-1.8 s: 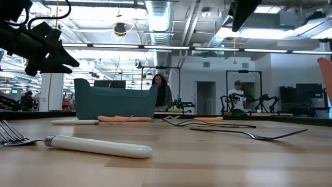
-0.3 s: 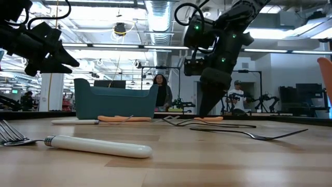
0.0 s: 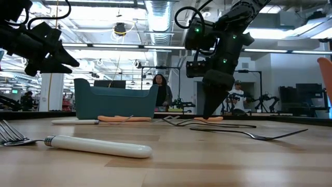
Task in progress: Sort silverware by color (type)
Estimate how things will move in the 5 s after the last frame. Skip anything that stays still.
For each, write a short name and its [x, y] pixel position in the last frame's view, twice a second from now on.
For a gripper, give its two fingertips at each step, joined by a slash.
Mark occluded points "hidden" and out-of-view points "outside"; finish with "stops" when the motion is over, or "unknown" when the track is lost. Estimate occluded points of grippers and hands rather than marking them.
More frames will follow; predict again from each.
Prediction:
right gripper: [205, 119]/[207, 117] [205, 120]/[207, 118] [202, 125]/[204, 122] [200, 127]/[202, 124] [200, 126]/[201, 124] [201, 124]/[202, 123] [201, 121]/[202, 119] [199, 122]/[200, 119] [193, 121]/[195, 119] stops

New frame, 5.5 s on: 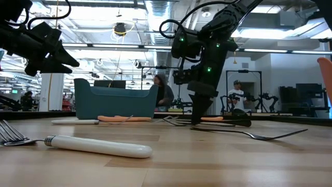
dark metal fork: [210, 122] [203, 99] [203, 48] [218, 2] hidden hidden hidden hidden hidden hidden hidden
right gripper: [193, 125]/[195, 123] [185, 102]/[186, 100] [180, 51]/[181, 50] outside outside outside outside outside outside outside outside

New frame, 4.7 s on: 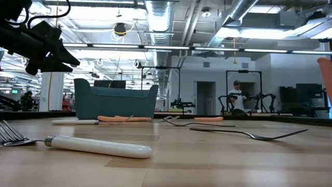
right gripper: outside outside outside outside outside outside outside outside [205, 23]/[201, 18] [196, 31]/[191, 22] [189, 62]/[182, 57]

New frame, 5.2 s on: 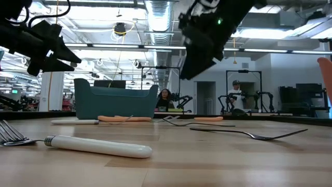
dark metal fork: [199, 124] [199, 124] [199, 124] [199, 124] [199, 124] [199, 123] [198, 109] [193, 89] [207, 58] [225, 25] [257, 5]
right gripper: [188, 79]/[181, 78] [184, 87]/[182, 85] [184, 101]/[185, 98] [192, 123]/[192, 120] [191, 126]/[192, 123] [190, 126]/[192, 124] [191, 112]/[192, 110] [185, 91]/[187, 90] [197, 61]/[199, 59] [214, 29]/[216, 27] [247, 5]/[249, 3]

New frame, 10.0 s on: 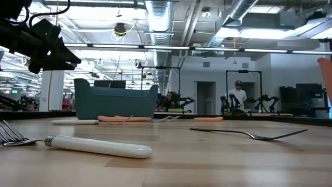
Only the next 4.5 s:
right gripper: outside outside outside outside outside outside [213, 41]/[209, 34] [202, 60]/[200, 57] [196, 89]/[197, 87] [194, 100]/[193, 97]

